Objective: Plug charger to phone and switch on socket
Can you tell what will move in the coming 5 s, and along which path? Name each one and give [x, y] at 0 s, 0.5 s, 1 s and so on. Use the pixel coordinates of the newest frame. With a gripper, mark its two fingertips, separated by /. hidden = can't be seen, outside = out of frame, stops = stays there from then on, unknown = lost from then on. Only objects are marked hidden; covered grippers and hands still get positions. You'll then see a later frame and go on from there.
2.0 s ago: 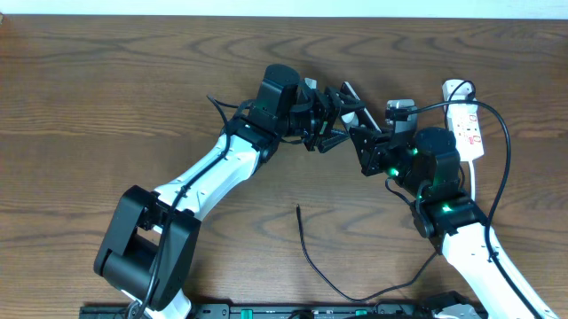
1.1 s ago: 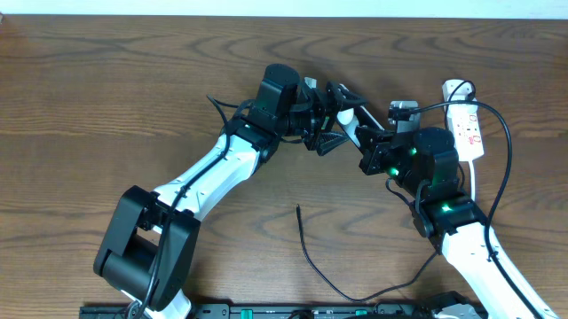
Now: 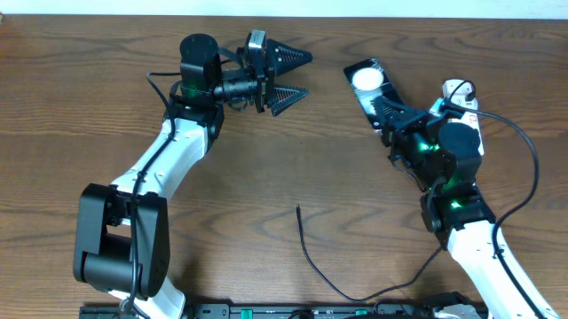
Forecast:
black Galaxy smartphone: [375, 94] [339, 92] [332, 98] [329, 105] [329, 107] [331, 108] [335, 107] [335, 105] stops
robot's left gripper: [307, 89]/[311, 58] [302, 78]/[307, 47] [316, 82]/[323, 53] [325, 81]/[332, 55] [326, 78]/[332, 59] [327, 81]/[334, 56] [328, 79]/[334, 59] [330, 79]/[336, 61] [333, 76]/[336, 66] [334, 72]/[335, 71] [335, 72]/[335, 71]
robot's right gripper: [374, 101]/[374, 101] [340, 100]/[340, 100] [329, 108]/[329, 108] [329, 111]/[329, 111] [329, 113]/[329, 113] [331, 114]/[331, 114] [336, 111]/[336, 111] [336, 111]/[336, 111] stops

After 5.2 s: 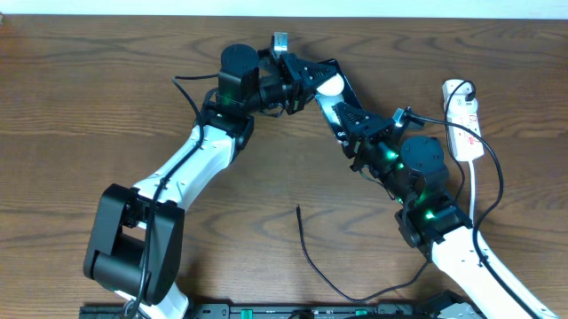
black Galaxy smartphone: [338, 102] [336, 100] [330, 96] [310, 86] [268, 73] [235, 86] [216, 97] [199, 97] [176, 96] stops
robot's left gripper: [336, 73]/[336, 72] [335, 73]/[336, 72] [329, 69]/[329, 68] [309, 60]/[310, 59] [258, 46]/[258, 44] [221, 54]/[221, 53] [219, 66]/[219, 66] [200, 64]/[200, 64] [172, 63]/[172, 63] stops
robot's right gripper: [337, 107]/[336, 112] [337, 107]/[336, 113] [337, 109]/[336, 115] [337, 109]/[335, 116] [336, 109]/[336, 119] [330, 109]/[335, 112] [278, 139]/[300, 140] [271, 203]/[293, 199] [288, 208]/[309, 208] [288, 223]/[309, 224] [288, 226]/[305, 226]

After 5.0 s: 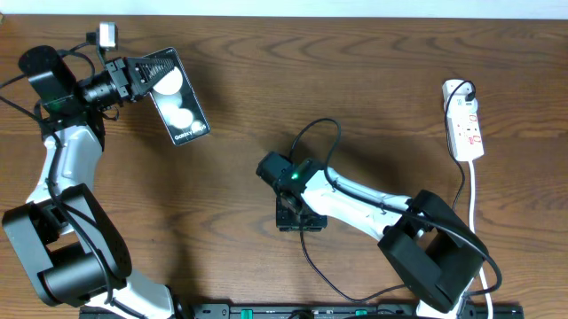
black Galaxy smartphone: [177, 97] [177, 97] [174, 97] [168, 97] [170, 89] [176, 81] [180, 74] [187, 75] [193, 76] [198, 76] [200, 76]
black charger cable: [426, 264] [426, 264] [402, 254] [377, 242] [371, 231] [368, 220] [366, 210] stops
robot's left gripper: [173, 65]/[173, 64] [173, 65]/[173, 64] [173, 65]/[173, 64] [162, 64]/[162, 64] [156, 56]/[155, 55] [153, 42]/[153, 42] [174, 40]/[174, 40] [187, 41]/[187, 41] [192, 42]/[192, 41] [195, 42]/[195, 42] [197, 42]/[197, 42]
robot's right gripper: [288, 226]/[305, 226] [294, 220]/[300, 221] [287, 219]/[287, 219] [221, 207]/[221, 207] [216, 178]/[216, 178] [212, 164]/[212, 164] [216, 151]/[216, 151] [221, 144]/[221, 144] stops

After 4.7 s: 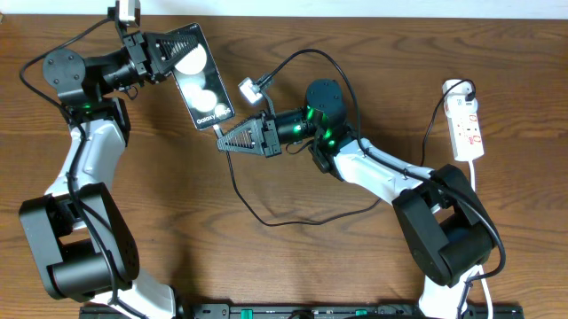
black Galaxy smartphone: [200, 76] [200, 76] [200, 76] [199, 74] [199, 75] [199, 76] [177, 81] [153, 84] [167, 96] [192, 124] [203, 152]
black charger cable: [367, 210] [367, 210] [367, 209] [367, 208] [367, 208] [367, 208] [351, 202] [335, 197] [344, 203] [362, 220] [377, 236]
robot's left gripper: [197, 42]/[197, 42] [197, 42]/[197, 42] [197, 42]/[197, 42] [196, 40]/[196, 40] [197, 42]/[197, 42] [197, 44]/[197, 44] [187, 50]/[187, 50] [147, 50]/[147, 50] [155, 60]/[154, 59] [199, 96]/[199, 96] [194, 133]/[194, 132]
robot's right gripper: [221, 144]/[221, 144] [223, 142]/[223, 142] [224, 141]/[224, 141] [223, 137]/[223, 137] [222, 138]/[222, 138] [222, 137]/[222, 136] [223, 138]/[223, 130] [230, 146]/[244, 150] [269, 136]/[304, 139] [280, 121]/[323, 116] [284, 121]/[327, 116]

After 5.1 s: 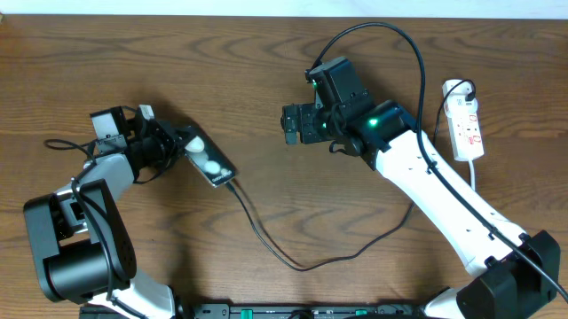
black Galaxy smartphone: [204, 156] [201, 172] [201, 176] [201, 181] [199, 184] [198, 187] [202, 185] [206, 182] stops
black charger cable: [379, 238] [379, 241] [382, 243] [384, 245] [386, 246] stops
robot's left gripper: [192, 135]/[193, 134] [188, 157]/[189, 156] [185, 161]/[191, 152] [184, 169]/[196, 151] [182, 181]/[198, 155] [180, 183]/[197, 155] [180, 183]/[192, 151] [178, 182]/[193, 151] [166, 151]/[194, 131] [177, 134]/[212, 128] [178, 134]/[212, 128]
robot's right gripper: [284, 121]/[327, 116] [284, 121]/[327, 116] [284, 122]/[327, 117] [284, 122]/[327, 117] [285, 122]/[328, 117] [285, 122]/[328, 117] [285, 122]/[328, 117] [285, 122]/[328, 117] [284, 121]/[327, 116] [285, 123]/[328, 118] [293, 129]/[336, 125]

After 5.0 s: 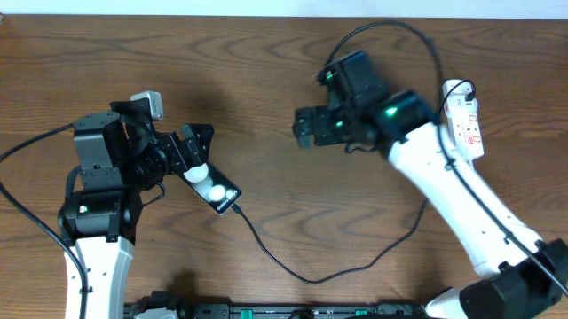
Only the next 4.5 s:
robot's right gripper: [296, 129]/[339, 125] [431, 97]/[482, 107] [517, 98]/[562, 119] [481, 103]/[514, 116] [458, 104]/[487, 111] [447, 107]/[475, 114] stops

